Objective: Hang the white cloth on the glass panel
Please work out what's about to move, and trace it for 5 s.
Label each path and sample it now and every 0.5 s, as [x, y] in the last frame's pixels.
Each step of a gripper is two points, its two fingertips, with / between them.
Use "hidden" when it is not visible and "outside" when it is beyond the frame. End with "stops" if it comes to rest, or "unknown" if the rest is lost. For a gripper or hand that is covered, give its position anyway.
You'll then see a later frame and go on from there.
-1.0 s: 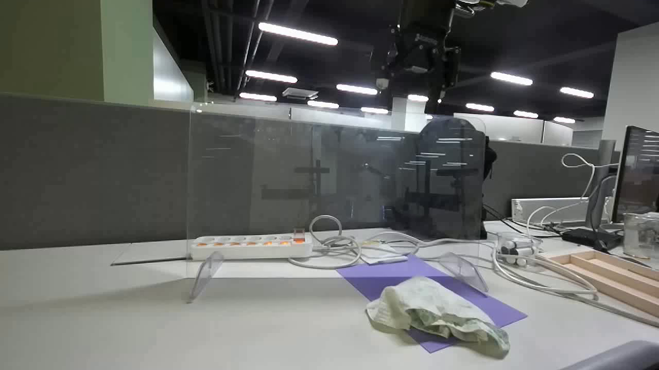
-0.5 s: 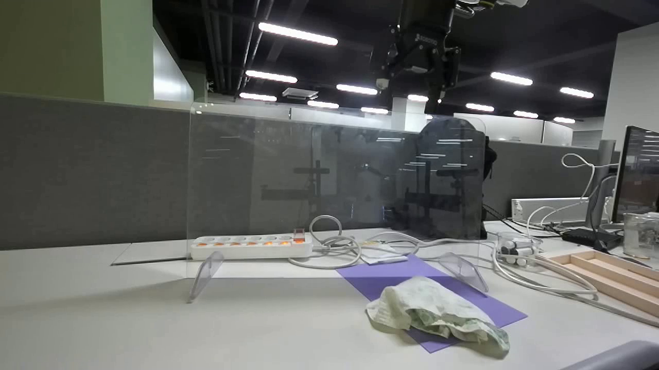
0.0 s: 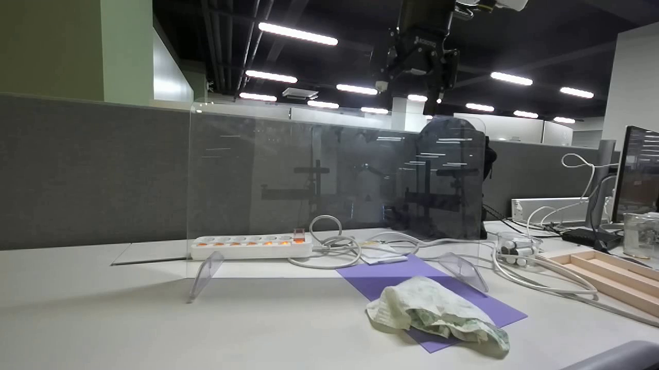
white cloth with green pattern: [435, 312] [435, 312] [435, 312] [435, 312] [435, 312] [435, 312] [434, 312] [432, 311] [430, 311] [411, 298] [379, 278]
gripper: [426, 114]/[385, 108] [415, 144]/[377, 143] [417, 190]/[381, 194] [421, 203]/[384, 208] [432, 252]/[396, 263] [433, 278]/[398, 292] [430, 291]/[401, 304] [428, 303]/[416, 309] [418, 301]/[418, 301] [373, 235]/[372, 235] [351, 180]/[350, 180]

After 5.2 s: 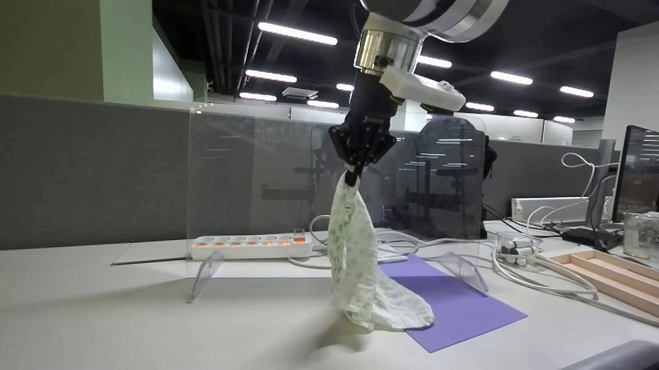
white cloth with green pattern: [367, 270] [337, 229] [289, 161] [320, 104] [337, 92] [347, 111] [355, 124] [363, 130] [370, 137] [376, 142] [376, 144]
gripper: [351, 184]/[351, 184] [332, 157]/[331, 157] [312, 73]/[311, 72] [330, 15]/[329, 14] [347, 13]/[347, 12] [361, 47]/[361, 47] [373, 65]/[372, 64] [391, 85]/[390, 84] [389, 91]/[388, 91] [381, 102]/[381, 102] [377, 110]/[372, 108]

